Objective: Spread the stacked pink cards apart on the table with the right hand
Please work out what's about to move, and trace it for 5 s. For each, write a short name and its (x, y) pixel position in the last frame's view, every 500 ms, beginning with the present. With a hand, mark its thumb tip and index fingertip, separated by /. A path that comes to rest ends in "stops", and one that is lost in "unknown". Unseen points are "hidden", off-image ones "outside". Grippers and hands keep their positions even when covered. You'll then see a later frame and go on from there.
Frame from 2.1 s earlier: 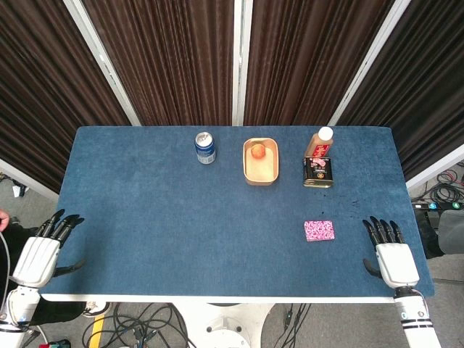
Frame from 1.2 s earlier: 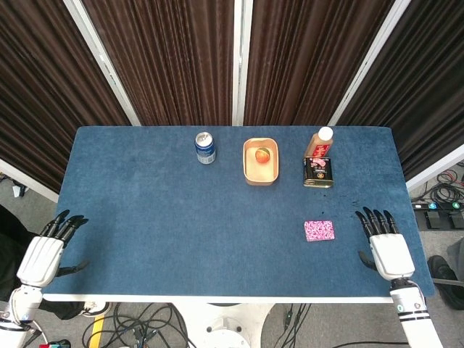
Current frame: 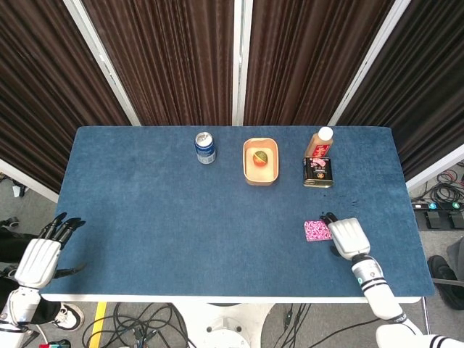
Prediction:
pink patterned card 1: (319, 231) (319, 231) (319, 231) (319, 231) (319, 231) (318, 229) (318, 228) (287, 225) (270, 227) stops
left robot hand: (85, 265)/(85, 223) (84, 265)/(84, 223) (83, 265)/(83, 223) (82, 266)/(81, 223) (81, 266)/(81, 223) (82, 266)/(82, 223) (83, 266)/(83, 223) (79, 266)/(79, 222) (77, 265)/(75, 222) (77, 265)/(75, 222) (80, 267)/(78, 224)
right robot hand: (331, 247)/(321, 217) (323, 244)/(314, 215) (320, 243)/(312, 215) (319, 242)/(311, 217) (319, 242)/(312, 217) (319, 241)/(311, 216) (318, 239)/(310, 214) (289, 236)/(278, 212) (273, 239)/(260, 214) (278, 240)/(264, 214) (300, 237)/(287, 207)

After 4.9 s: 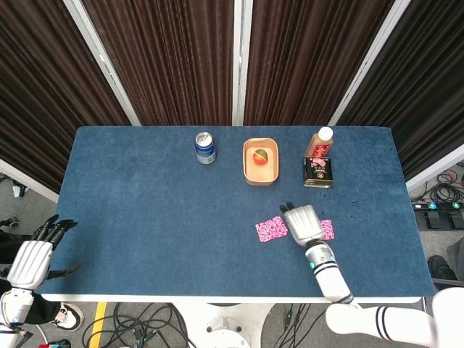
pink patterned card 2: (319, 231) (319, 231) (319, 231) (319, 231) (319, 231) (319, 231) (318, 231) (318, 231) (318, 231) (316, 226) (306, 212)
right robot hand: (295, 236)/(281, 207) (320, 241)/(310, 210) (320, 242)/(311, 212) (319, 242)/(311, 214) (318, 242)/(310, 216) (318, 242)/(310, 218) (318, 242)/(310, 219) (318, 242)/(310, 219) (318, 242)/(310, 218) (316, 237)/(309, 213) (306, 222)/(297, 199)

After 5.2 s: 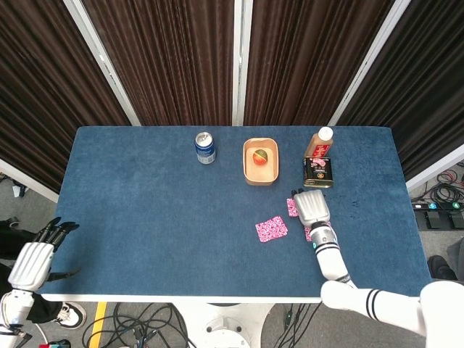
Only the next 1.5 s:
right robot hand: (302, 216)/(293, 194) (298, 215)/(289, 191) (297, 215)/(284, 183) (325, 231)/(311, 193)

